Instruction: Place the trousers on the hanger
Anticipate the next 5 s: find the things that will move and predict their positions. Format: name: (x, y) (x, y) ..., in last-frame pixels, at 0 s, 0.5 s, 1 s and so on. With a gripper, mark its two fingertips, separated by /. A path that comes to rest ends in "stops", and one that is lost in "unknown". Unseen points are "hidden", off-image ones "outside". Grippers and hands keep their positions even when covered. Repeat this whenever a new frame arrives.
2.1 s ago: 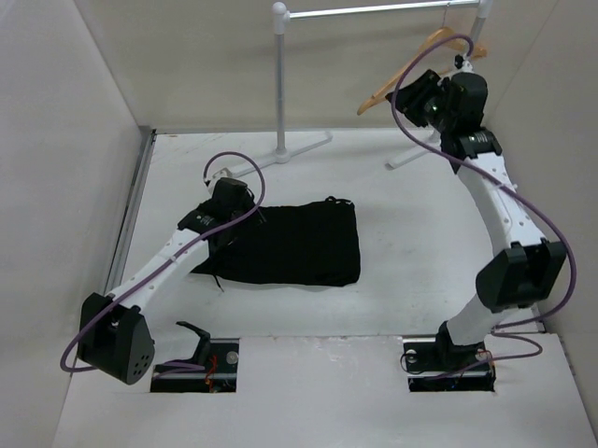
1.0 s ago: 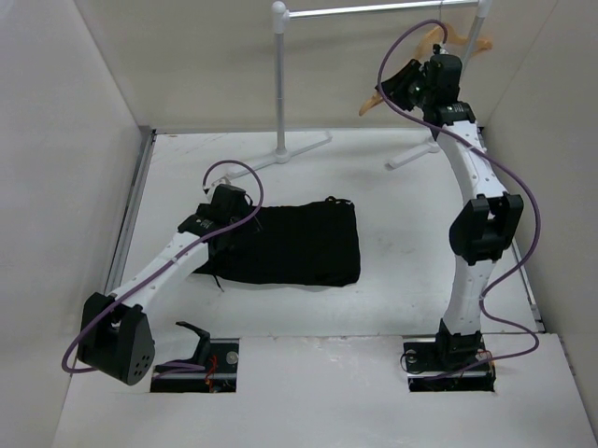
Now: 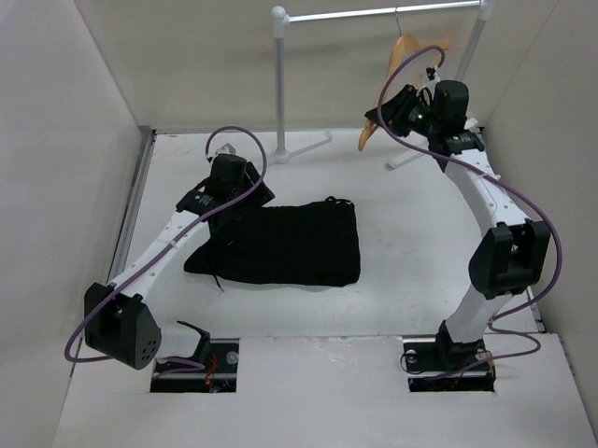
wooden hanger: (403, 79) (394, 68) (392, 82) (377, 137) (367, 173) (358, 208) (356, 226) (356, 229) (344, 233) (327, 240) (301, 240)
black folded trousers: (280, 244) (280, 244) (280, 244) (280, 244) (280, 244) (280, 244) (280, 244) (280, 244) (285, 241) (292, 236) (298, 236)
robot's left gripper: (256, 205)/(272, 195) (265, 197)/(282, 188) (277, 178)/(293, 169) (326, 152)/(344, 145) (347, 173)/(360, 170) (354, 184)/(359, 183) (346, 220)/(351, 219) (344, 224)/(348, 222) (341, 230)/(345, 228) (315, 234)/(319, 233) (291, 231)/(295, 230)
robot's right gripper: (367, 114)/(370, 117) (364, 108)/(367, 110) (365, 120)/(368, 122) (355, 173)/(358, 175) (350, 216)/(353, 218) (358, 229)/(362, 230) (372, 233)/(374, 234) (353, 237)/(363, 242) (350, 243)/(350, 243) (363, 214)/(363, 214) (371, 218)/(371, 218)

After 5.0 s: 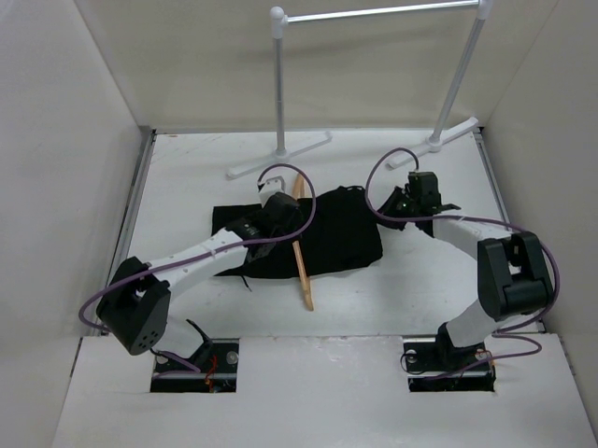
wooden hanger: (299, 240) (292, 237) (301, 216) (318, 181) (321, 188) (317, 186) (328, 162) (381, 90) (407, 70) (409, 73) (408, 78)
black folded trousers: (299, 236) (299, 235) (305, 227) (323, 200) (321, 211) (314, 209) (329, 195) (366, 135) (392, 127) (395, 129) (397, 123)
robot's left gripper: (290, 230)/(295, 229) (285, 224)/(290, 224) (293, 199)/(298, 198) (308, 164)/(313, 163) (312, 169)/(317, 168) (306, 156)/(323, 153) (246, 117)/(282, 100) (230, 184)/(261, 165) (226, 203)/(255, 184) (225, 208)/(254, 189) (224, 211)/(252, 191)
robot's right gripper: (371, 218)/(371, 218) (369, 218)/(373, 221) (363, 199)/(377, 206) (313, 199)/(328, 198) (300, 215)/(309, 214) (301, 205)/(305, 206) (313, 177)/(316, 179) (359, 107)/(361, 111) (393, 78)/(394, 83) (388, 79)/(389, 85) (385, 82)/(390, 99)

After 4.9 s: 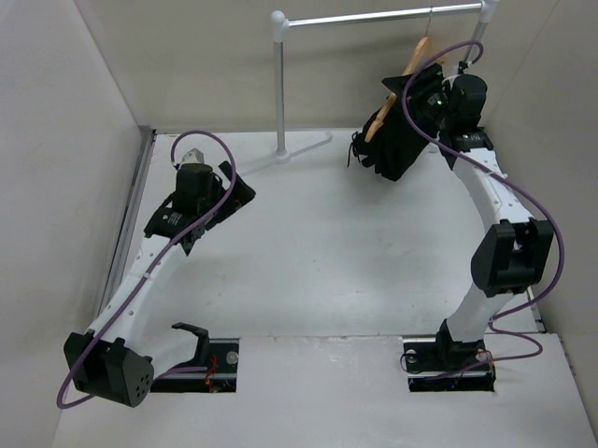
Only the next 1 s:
wooden hanger: (406, 83) (413, 70) (413, 71)
black folded trousers: (396, 128) (399, 114) (401, 115)
robot's left gripper: (224, 211)/(253, 191) (222, 210)/(251, 190) (236, 214)/(265, 196)
robot's right gripper: (385, 80)/(389, 95) (393, 87)/(402, 109) (424, 149)/(442, 171)

